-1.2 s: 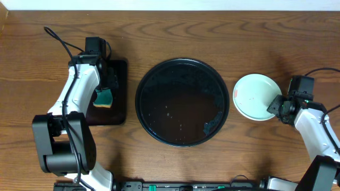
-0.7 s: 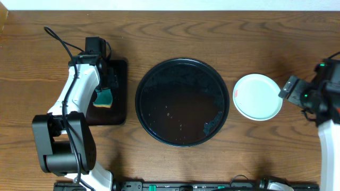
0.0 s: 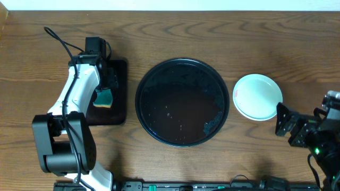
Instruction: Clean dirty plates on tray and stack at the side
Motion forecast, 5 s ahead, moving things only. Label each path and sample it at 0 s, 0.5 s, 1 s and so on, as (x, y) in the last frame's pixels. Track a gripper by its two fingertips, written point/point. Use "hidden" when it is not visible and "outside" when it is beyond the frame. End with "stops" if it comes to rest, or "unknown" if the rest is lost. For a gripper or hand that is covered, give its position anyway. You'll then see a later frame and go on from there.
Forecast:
robot's left gripper: (91, 85)/(110, 83) (91, 85)/(110, 83) (91, 85)/(110, 83) (91, 85)/(110, 83) (91, 85)/(110, 83) (91, 85)/(110, 83) (81, 74)/(103, 71) (54, 76)/(82, 69) (56, 86)/(84, 81) (87, 102)/(111, 102) (93, 108)/(116, 108)
robot's right gripper: (280, 103)/(314, 109) (283, 88)/(321, 86) (253, 104)/(285, 98) (247, 111)/(276, 107) stops

